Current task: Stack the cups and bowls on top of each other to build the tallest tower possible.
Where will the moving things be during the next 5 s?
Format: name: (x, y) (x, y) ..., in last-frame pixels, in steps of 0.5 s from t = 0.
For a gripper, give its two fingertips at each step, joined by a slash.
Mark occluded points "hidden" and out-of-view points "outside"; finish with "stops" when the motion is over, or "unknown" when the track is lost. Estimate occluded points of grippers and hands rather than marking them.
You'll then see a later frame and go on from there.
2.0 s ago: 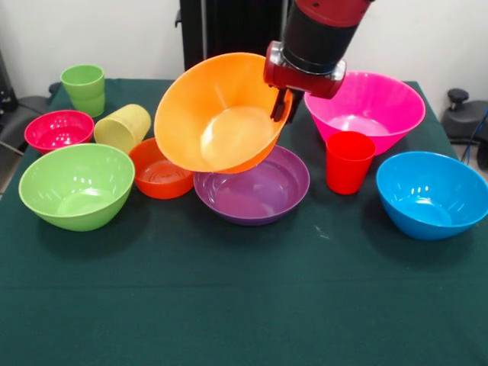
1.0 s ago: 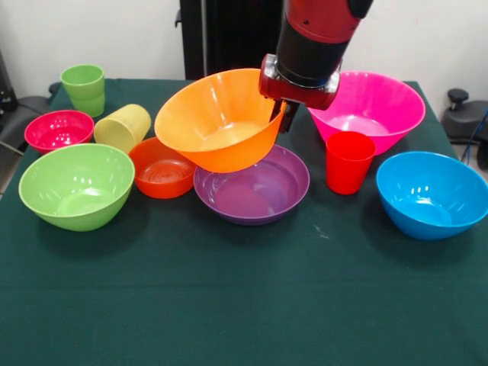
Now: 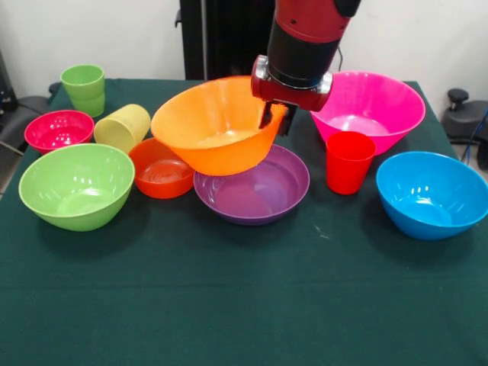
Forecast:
large orange bowl: (219, 125) (223, 127) (223, 127) (224, 127) (229, 131) (248, 148) stops
gripper: (277, 135)/(275, 134) (291, 136)/(264, 130) (293, 131)/(266, 125) (295, 131)/(268, 125) (298, 130)/(271, 124) (295, 98)/(266, 91) (303, 80)/(272, 72) (286, 81)/(254, 73) (207, 94)/(178, 85) (175, 87)/(148, 78) (193, 92)/(165, 84)

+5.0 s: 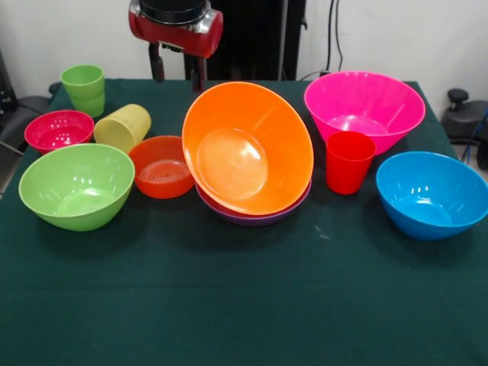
gripper: (193, 92)/(165, 84) (215, 94)/(186, 86) (240, 95)/(211, 89) (251, 95)/(221, 89) (246, 95)/(216, 89) (236, 95)/(206, 88) (233, 94)/(203, 87) (218, 92)/(210, 90) (212, 91)/(212, 91) stops

